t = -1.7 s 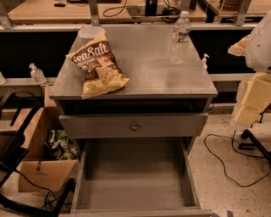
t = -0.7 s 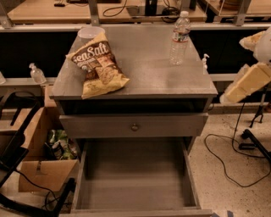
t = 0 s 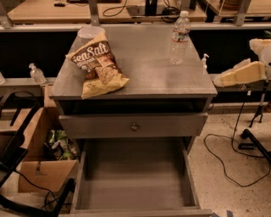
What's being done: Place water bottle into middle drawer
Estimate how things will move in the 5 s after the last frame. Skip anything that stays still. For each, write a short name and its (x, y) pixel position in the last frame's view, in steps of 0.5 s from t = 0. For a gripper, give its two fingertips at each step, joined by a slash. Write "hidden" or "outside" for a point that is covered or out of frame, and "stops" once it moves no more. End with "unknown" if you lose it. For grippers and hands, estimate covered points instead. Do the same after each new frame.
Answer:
robot gripper with yellow fingers: (214, 81)/(250, 42) (214, 72)/(257, 38) (207, 66)/(252, 34) (193, 56)/(233, 29) (180, 46)/(215, 23) (176, 42)/(210, 25) (171, 39)/(203, 27) (168, 36)/(188, 27) (168, 36)/(182, 29) (170, 35)/(179, 30) (174, 34)/(184, 27)

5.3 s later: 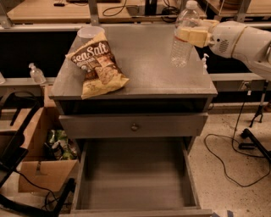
clear plastic water bottle: (185, 35) (185, 57) (185, 79) (180, 95) (156, 114) (133, 137) (121, 154) (119, 162) (119, 172) (122, 175) (124, 176)
robot gripper with yellow fingers: (177, 33)/(187, 25) (177, 56)/(187, 45) (177, 79)/(187, 65) (172, 97)/(182, 81) (149, 117)/(158, 101) (127, 141)/(133, 125) (115, 158)/(121, 142) (113, 166)/(119, 150) (113, 175)/(118, 160) (117, 180)/(121, 165) (119, 181)/(123, 166)

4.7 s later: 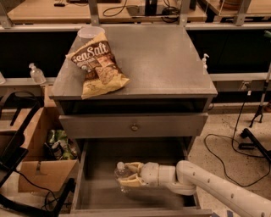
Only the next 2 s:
robot gripper with yellow fingers: (119, 181)/(122, 166) (120, 180)/(123, 166) (121, 179)/(124, 165) (121, 183)/(126, 162) (122, 194)/(132, 152)

